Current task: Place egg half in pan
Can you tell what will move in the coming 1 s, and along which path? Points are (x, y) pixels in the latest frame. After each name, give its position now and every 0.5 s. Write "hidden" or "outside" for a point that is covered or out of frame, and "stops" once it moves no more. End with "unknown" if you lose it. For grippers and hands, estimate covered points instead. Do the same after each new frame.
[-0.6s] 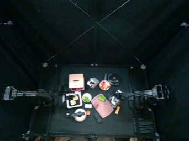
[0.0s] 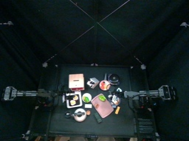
robot's right gripper: (111, 96) (107, 86) (107, 86)

